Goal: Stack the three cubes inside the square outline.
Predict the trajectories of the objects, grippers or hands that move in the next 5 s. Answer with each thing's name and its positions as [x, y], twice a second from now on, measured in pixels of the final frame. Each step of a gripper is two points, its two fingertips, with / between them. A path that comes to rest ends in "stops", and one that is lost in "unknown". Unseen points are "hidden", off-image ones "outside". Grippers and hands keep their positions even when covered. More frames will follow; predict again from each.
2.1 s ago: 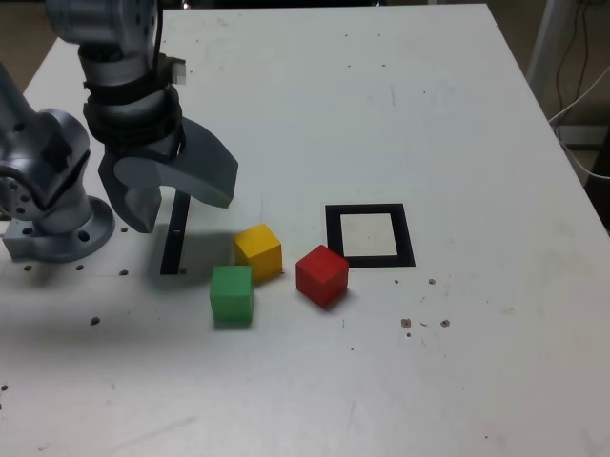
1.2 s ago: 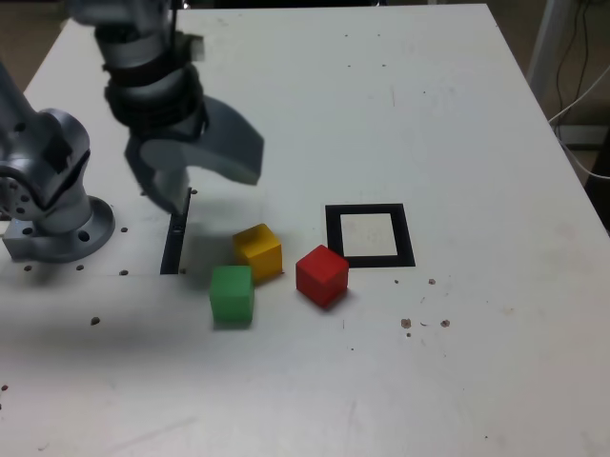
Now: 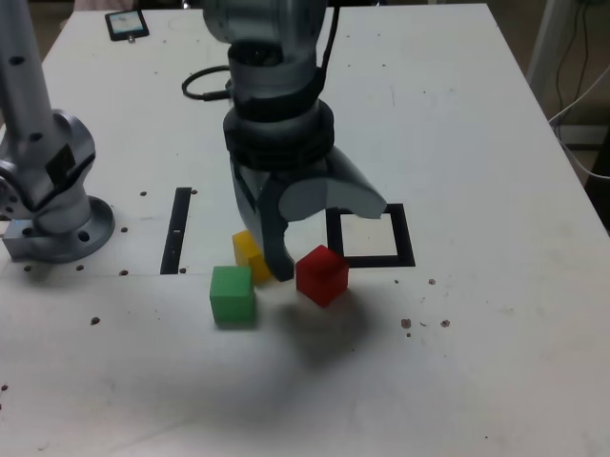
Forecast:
red cube: [322, 275] [322, 275] [322, 275] [327, 276] [336, 277] [350, 227] [356, 215] [360, 215] [364, 216] [370, 221] [376, 226]
gripper: [370, 233]/[282, 260] [369, 257]/[294, 286] [352, 276]/[299, 295] [339, 283]/[305, 296] [342, 288]/[315, 297] [372, 227]/[342, 235] [363, 215]/[335, 219] [377, 224]/[347, 224] [385, 229]/[350, 227] [419, 231]/[352, 228] [404, 197]/[319, 195]

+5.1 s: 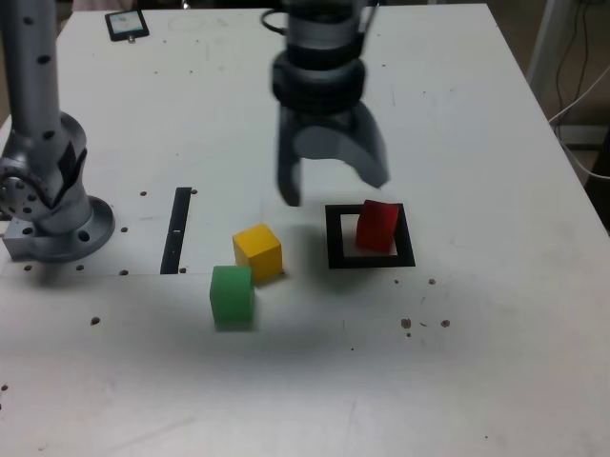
yellow cube: [257, 253] [257, 253] [257, 253] [245, 248] [230, 242] [238, 227] [252, 209] [296, 177] [362, 159] [381, 171] [374, 186]
gripper: [384, 195]/[298, 190] [254, 237]/[196, 186] [278, 270]/[222, 217] [283, 280]/[238, 237] [254, 263]/[225, 236] [242, 250]/[226, 236] [254, 237]/[240, 225] [308, 174]/[290, 165] [404, 148]/[383, 144] [391, 168]/[370, 162] [382, 199]/[360, 192]

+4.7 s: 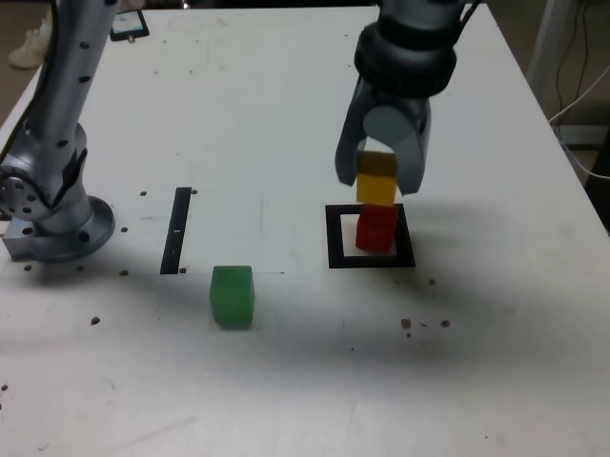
yellow cube: [376, 179] [373, 190] [372, 198] stops
green cube: [232, 294] [232, 294] [232, 294] [232, 294] [232, 294] [232, 294] [232, 294] [232, 289] [241, 264] [287, 169] [327, 136]
gripper: [385, 183]/[365, 177] [391, 205]/[356, 194] [438, 216]/[357, 188] [404, 198]/[321, 169] [286, 235]/[200, 211] [271, 296]/[185, 276] [255, 315]/[198, 302] [240, 306]/[218, 302] [234, 277]/[223, 275] [262, 158]/[253, 156] [327, 154]/[318, 152]

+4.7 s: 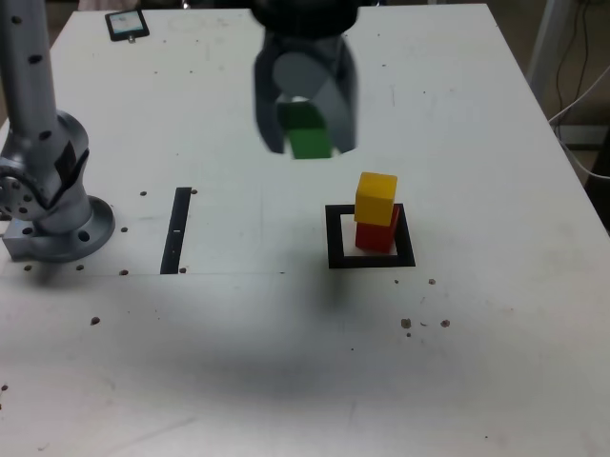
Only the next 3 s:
green cube: [306, 130] [341, 139] [371, 149] [375, 163] [378, 172] stops
gripper: [303, 143]/[294, 142] [336, 156]/[327, 154] [371, 160]/[361, 158] [405, 186]/[356, 178] [444, 190]/[354, 177] [371, 152]/[280, 138] [246, 183]/[157, 164]

